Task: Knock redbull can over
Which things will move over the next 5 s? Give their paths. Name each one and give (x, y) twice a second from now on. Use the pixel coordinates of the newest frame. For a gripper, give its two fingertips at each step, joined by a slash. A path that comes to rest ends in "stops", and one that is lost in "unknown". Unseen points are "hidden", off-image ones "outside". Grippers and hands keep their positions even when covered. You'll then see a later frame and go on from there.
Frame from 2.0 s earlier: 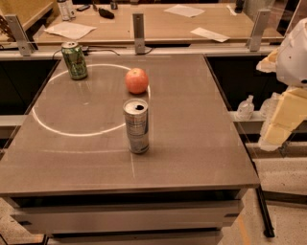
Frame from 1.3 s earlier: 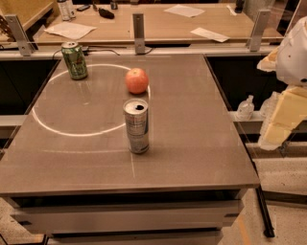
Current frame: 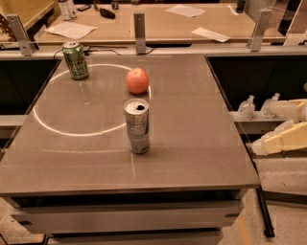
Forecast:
robot gripper with yellow fingers: (254, 148)/(271, 106) (256, 137)/(267, 97) (257, 128)/(262, 88) (250, 133)/(257, 90) (225, 144)/(239, 94) (199, 154)/(218, 98) (174, 158)/(197, 100) (157, 162)/(181, 106) (142, 162)/(169, 108) (131, 160)/(159, 106) (119, 155)/(150, 101)

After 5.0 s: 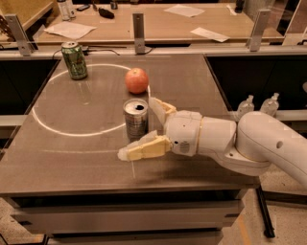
silver and blue Red Bull can: (137, 126) (137, 126) (134, 129) (135, 123) (140, 110) (144, 92) (146, 85) (145, 85) (143, 87) (143, 99) (143, 112)
robot gripper with yellow fingers: (119, 155)/(150, 101) (110, 151)/(140, 101) (106, 140)/(125, 111) (108, 132)/(122, 107) (113, 116)/(121, 96) (117, 103)/(122, 78) (118, 101)/(121, 72) (119, 102)/(120, 72) (123, 108)/(116, 76) (131, 121)/(116, 93) (138, 133)/(116, 111)

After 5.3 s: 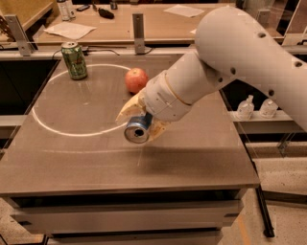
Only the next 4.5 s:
silver and blue Red Bull can: (143, 120) (141, 122) (140, 125) (138, 128) (137, 132) (137, 133) (138, 134) (130, 133) (104, 128) (79, 124)
robot gripper with yellow fingers: (143, 142)/(117, 122) (141, 144)/(115, 125) (140, 146)/(113, 128) (141, 148)/(113, 131) (141, 150)/(113, 134) (142, 151)/(115, 137) (143, 152)/(116, 138) (146, 153)/(114, 136) (154, 154)/(107, 127) (163, 156)/(101, 117)

